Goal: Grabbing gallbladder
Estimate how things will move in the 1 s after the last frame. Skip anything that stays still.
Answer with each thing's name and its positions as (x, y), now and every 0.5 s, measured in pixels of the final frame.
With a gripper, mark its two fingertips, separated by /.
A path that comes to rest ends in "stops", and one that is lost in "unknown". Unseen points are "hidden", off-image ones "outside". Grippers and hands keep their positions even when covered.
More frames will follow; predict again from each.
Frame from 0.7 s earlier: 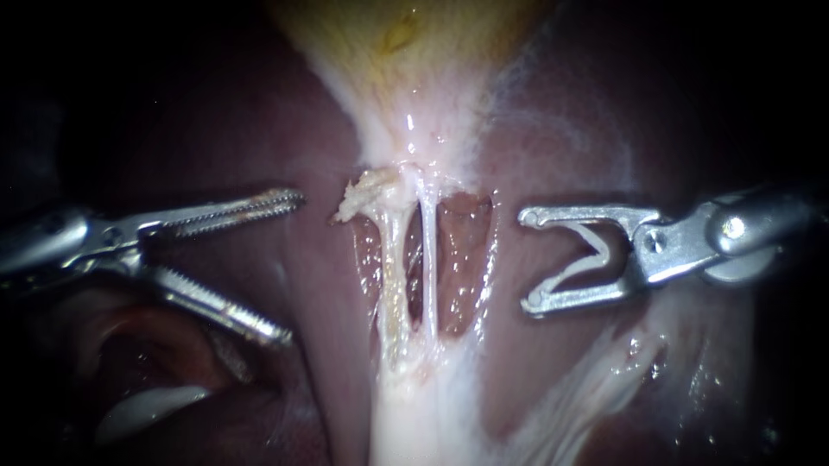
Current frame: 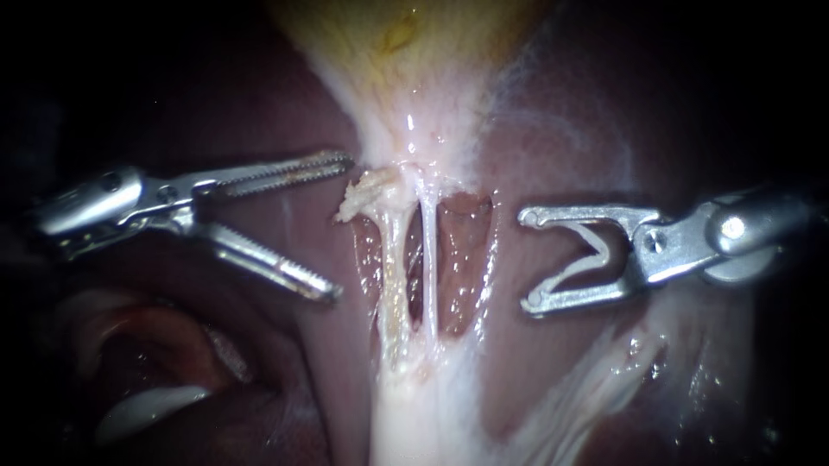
left gripper: (351, 160)/(338, 294) (385, 184)/(379, 242) (384, 204)/(381, 217)

